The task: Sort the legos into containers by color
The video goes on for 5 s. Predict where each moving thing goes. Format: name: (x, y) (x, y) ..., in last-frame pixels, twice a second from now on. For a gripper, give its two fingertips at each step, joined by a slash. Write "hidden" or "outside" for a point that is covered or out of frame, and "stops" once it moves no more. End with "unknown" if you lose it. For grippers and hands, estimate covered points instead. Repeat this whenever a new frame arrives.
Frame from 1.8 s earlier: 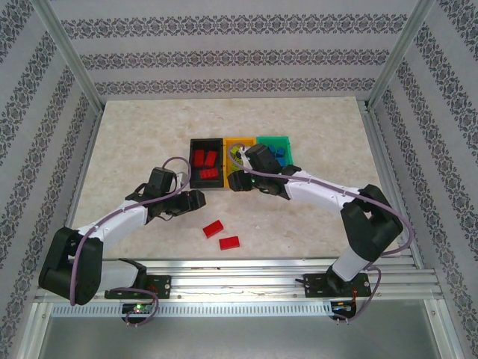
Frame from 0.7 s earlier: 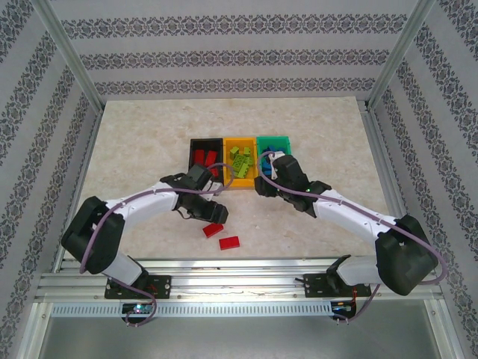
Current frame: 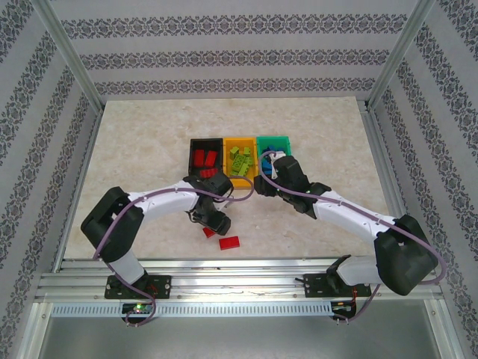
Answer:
red lego brick: (213, 229) (212, 230) (213, 227) (212, 191) (204, 161) stops
robot's left gripper: (208, 223)/(222, 231) (208, 225)/(218, 231) (211, 221)/(218, 226) (211, 189)/(218, 191) (207, 152)/(214, 152) (206, 150)/(220, 149) (199, 156)/(214, 155) (192, 172)/(206, 171) (185, 183)/(200, 181) (185, 184)/(199, 180) (184, 188)/(197, 183)
robot's right gripper: (257, 180)/(270, 178) (256, 181)/(269, 180) (254, 179)/(266, 177) (255, 177)/(268, 175) (262, 181)/(275, 179) (269, 185)/(282, 184) (267, 189)/(280, 188) (253, 198)/(266, 196) (234, 224)/(245, 215) (228, 241)/(237, 228) (229, 248)/(237, 232)

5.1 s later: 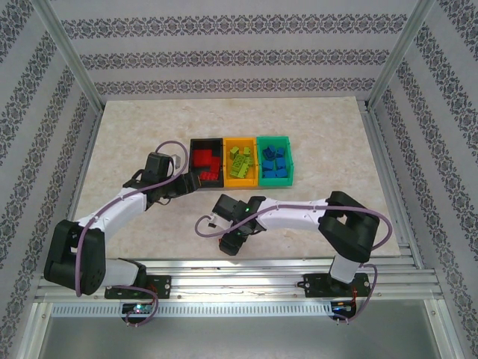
red lego brick: (229, 243) hidden (220, 214) (212, 188) (203, 159) (204, 165) (205, 169) stops
robot's left gripper: (183, 187)/(197, 183) (181, 185)/(195, 180) (178, 186)/(191, 181) (176, 188)/(189, 183) (171, 194)/(184, 188) (170, 192)/(182, 187) (169, 193)/(181, 187) (154, 187)/(168, 181) (125, 186)/(150, 177) (114, 188)/(141, 176) (106, 190)/(131, 175)
robot's right gripper: (227, 248)/(236, 232) (225, 243)/(233, 229) (226, 234)/(230, 228) (200, 190)/(206, 186) (203, 160)/(210, 158) (196, 154)/(207, 154) (204, 165)/(217, 163) (232, 191)/(245, 187) (270, 170)/(286, 168) (333, 166)/(357, 179) (345, 172)/(369, 187)

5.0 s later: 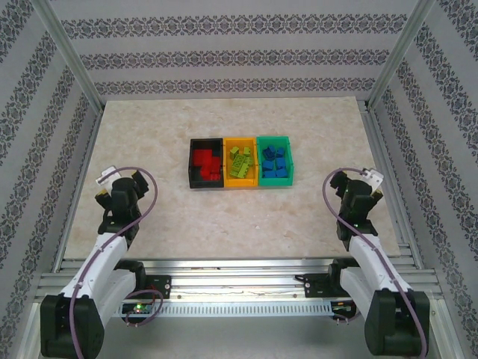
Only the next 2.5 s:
robot's left gripper: (106, 189)/(132, 175) (110, 191)/(134, 177) (116, 184)/(141, 173) (119, 178)/(144, 169) (137, 166)/(163, 165) (138, 166)/(163, 165)
robot's right gripper: (345, 171)/(369, 186) (339, 171)/(364, 183) (327, 169)/(352, 177) (312, 165)/(338, 167) stops

